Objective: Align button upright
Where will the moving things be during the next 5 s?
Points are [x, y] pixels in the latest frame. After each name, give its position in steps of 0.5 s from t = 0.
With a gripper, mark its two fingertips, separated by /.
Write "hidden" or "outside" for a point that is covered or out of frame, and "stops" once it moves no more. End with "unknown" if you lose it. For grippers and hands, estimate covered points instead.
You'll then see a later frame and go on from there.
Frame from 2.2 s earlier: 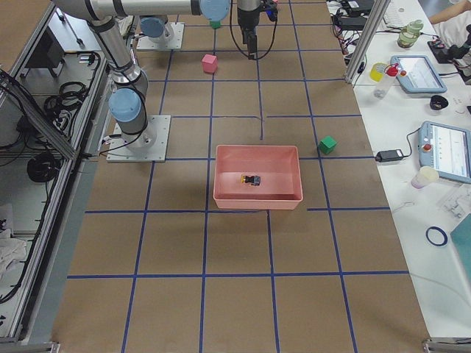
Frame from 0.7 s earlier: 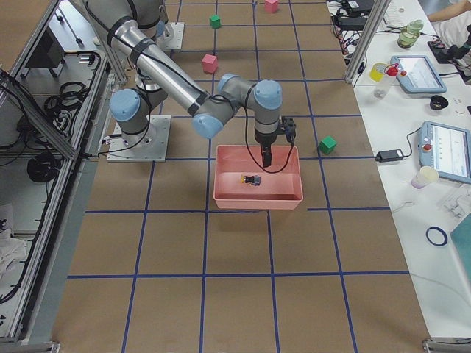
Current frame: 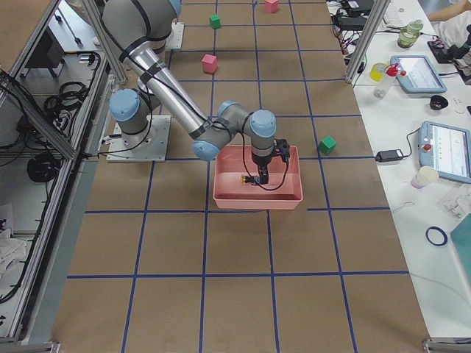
yellow-capped black push button: [251, 179] [251, 179] [251, 179] [251, 179] [251, 179] [252, 179] [256, 176] [259, 174] [269, 154] [277, 123] [272, 96]
robot's right gripper: [260, 166]/[263, 184] [259, 167]/[262, 185] [257, 167]/[260, 185] [256, 168]/[258, 187] [254, 169]/[254, 187] [252, 172]/[252, 187] [253, 176]/[253, 184] [261, 172]/[261, 180] [270, 159]/[271, 167] [280, 119]/[281, 127] [271, 81]/[273, 87]

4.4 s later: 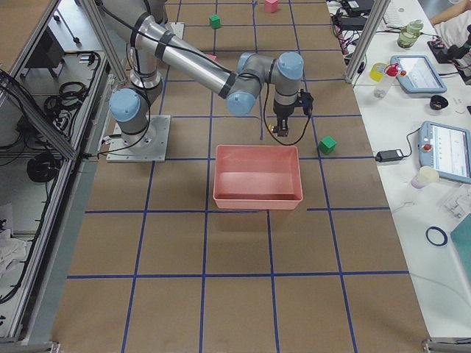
yellow-capped black push button: [278, 130] [274, 103] [269, 78] [261, 75] [255, 73] stops
robot's left gripper: outside outside outside outside outside outside/[247, 0] outside/[247, 2] outside/[247, 3] outside/[248, 5] [255, 3]/[253, 11] [255, 10]/[256, 18]
robot's right gripper: [280, 129]/[280, 137] [274, 89]/[275, 95] [260, 69]/[262, 74] [256, 70]/[258, 75] [255, 72]/[258, 77] [255, 72]/[257, 77] [254, 68]/[258, 76] [258, 58]/[263, 71] [257, 49]/[259, 64] [256, 46]/[257, 61] [255, 47]/[256, 62]

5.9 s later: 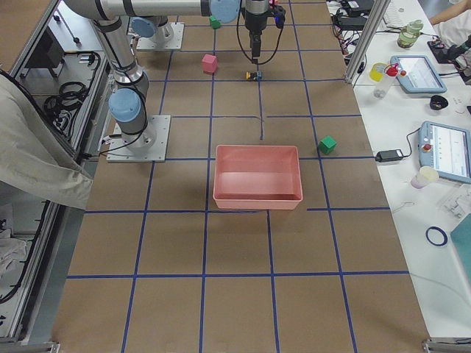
robot's left gripper: [261, 40]/[260, 48] [255, 56]/[254, 66] [252, 69]/[252, 79] [254, 72]/[254, 80] [254, 74]/[255, 78] [253, 73]/[256, 76] [252, 70]/[257, 72] [253, 68]/[260, 69] [250, 73]/[257, 74] [249, 76]/[256, 77] [250, 69]/[266, 71]

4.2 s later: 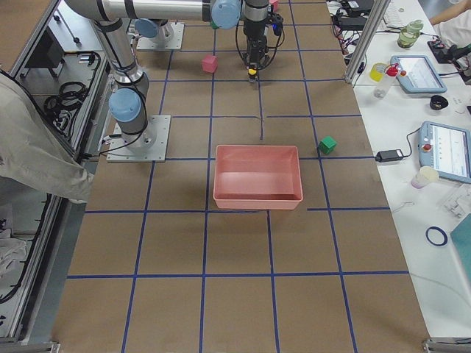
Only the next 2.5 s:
robot's left gripper: [250, 75]/[256, 76] [248, 75]/[259, 76] [255, 62]/[271, 63] [260, 34]/[272, 39] [266, 1]/[271, 8] outside

